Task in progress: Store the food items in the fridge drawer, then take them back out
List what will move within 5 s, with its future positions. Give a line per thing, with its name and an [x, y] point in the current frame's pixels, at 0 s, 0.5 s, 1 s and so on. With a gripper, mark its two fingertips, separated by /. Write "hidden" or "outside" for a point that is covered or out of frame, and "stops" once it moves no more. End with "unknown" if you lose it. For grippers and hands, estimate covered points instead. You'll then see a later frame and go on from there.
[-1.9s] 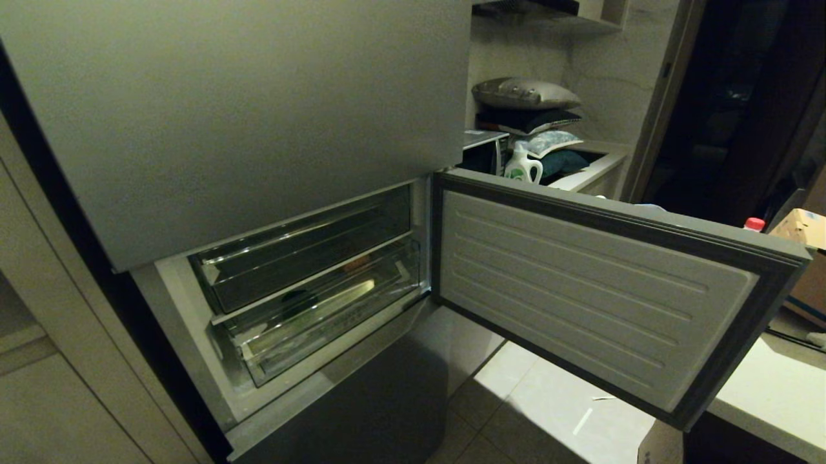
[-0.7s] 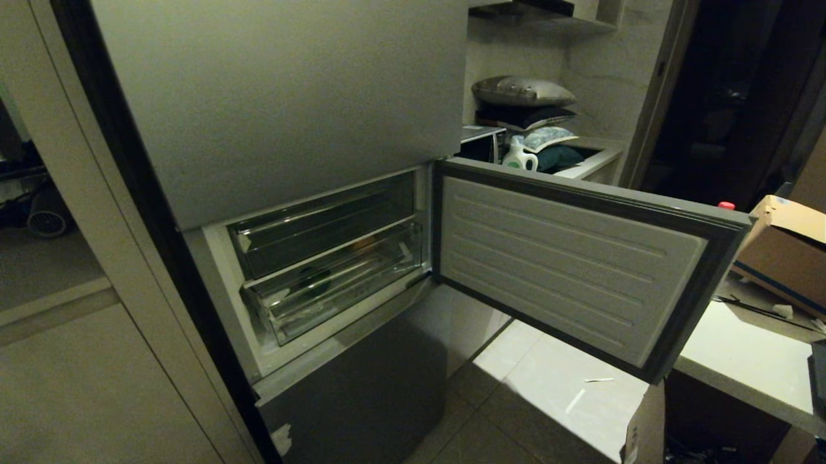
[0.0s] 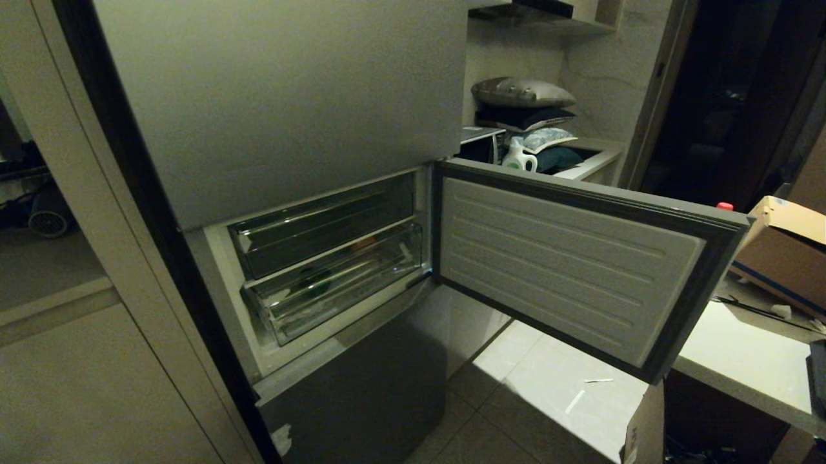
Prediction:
silver fridge compartment door: [565, 259] [565, 259] [565, 259] [565, 259] [565, 259] [566, 260] [564, 264] [545, 279] [525, 294] [494, 307] [439, 313]
robot's right gripper: outside outside [817, 254]/[818, 255] [769, 253]/[770, 254] [752, 250]/[753, 250] [741, 252]/[742, 253] [740, 258]/[741, 259] [733, 281]/[734, 282] [689, 311]/[689, 312] [618, 308]/[618, 308] [506, 275]/[507, 275]

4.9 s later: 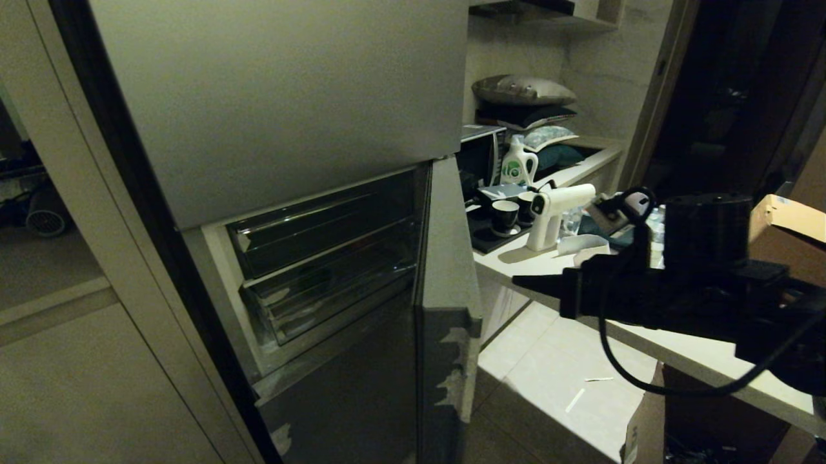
silver fridge compartment door: [444, 313] [404, 312] [372, 309] [356, 302] [343, 288] [336, 276] stops
robot's right gripper: [520, 279]/[521, 279] [428, 273]/[429, 273] [381, 246]/[382, 246] [361, 231]/[362, 231] [346, 248]/[346, 248] [346, 248]/[347, 248] [356, 232]/[356, 232] [467, 180]/[468, 181] [757, 373]/[758, 372] outside outside

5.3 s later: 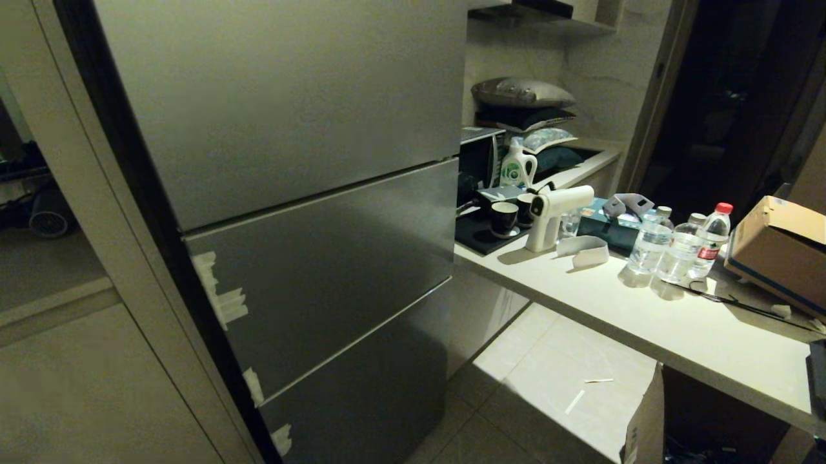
robot's left gripper: outside outside [110, 339]/[112, 339] [133, 283]/[135, 282] [141, 277]/[144, 276] [165, 267]/[167, 267] [184, 271]/[186, 270] [200, 279]/[202, 278] [220, 290]/[221, 289] [189, 290]/[191, 289] [154, 282]/[155, 281]

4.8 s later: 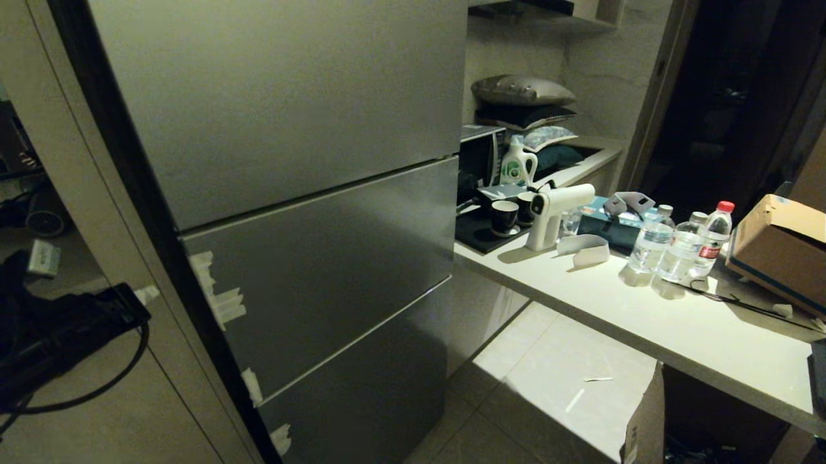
silver fridge compartment door: [334, 272] [334, 272] [334, 272] [335, 273] [337, 278] [343, 287] [352, 299] [370, 306] [436, 310] [529, 295] [561, 273]
robot's left gripper: [150, 288]/[152, 288] [177, 270]/[179, 269] [202, 275]/[204, 275] [217, 279]/[219, 279] [220, 286]/[222, 285] [232, 313]/[233, 312] [256, 343]/[258, 343] [256, 359]/[258, 359] [209, 313]/[212, 313] [174, 334]/[177, 333] outside

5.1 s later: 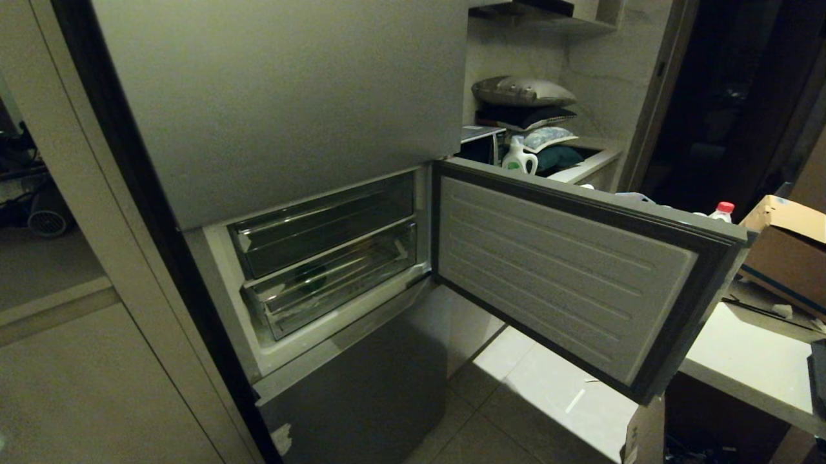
silver fridge compartment door: [565, 267] [565, 259] [565, 262] [569, 254] [573, 246] [593, 243] [683, 259] [771, 272] [816, 322] hidden hidden
clear plastic fridge drawer: [332, 276] [332, 276] [332, 276] [331, 268] [330, 260] [345, 253] [433, 250] [547, 255] [674, 279] [736, 300] [736, 300]
robot's right gripper: outside outside outside outside outside outside outside outside outside outside [801, 376]/[802, 376]

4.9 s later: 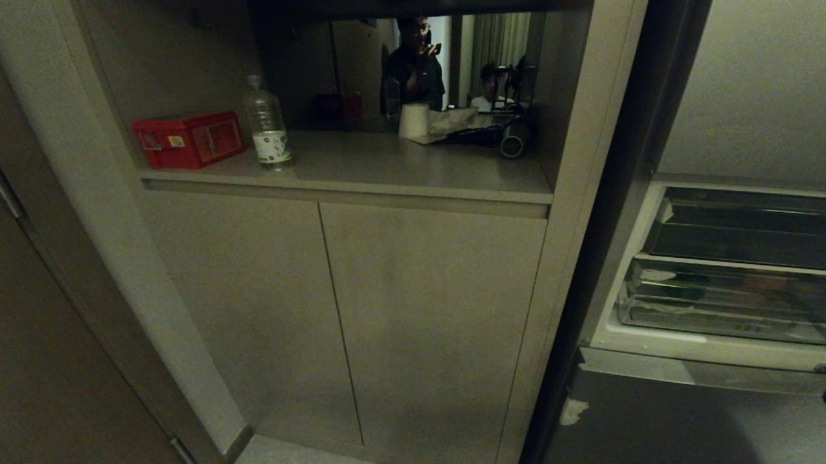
robot's right gripper: outside [660, 319]/[695, 320] [655, 297]/[708, 303] [635, 291]/[690, 297] [623, 295]/[678, 301] [627, 290]/[681, 297] [624, 287]/[678, 295] [622, 284]/[675, 292] [630, 287]/[669, 293] [636, 290]/[637, 291] [636, 293]/[637, 293]

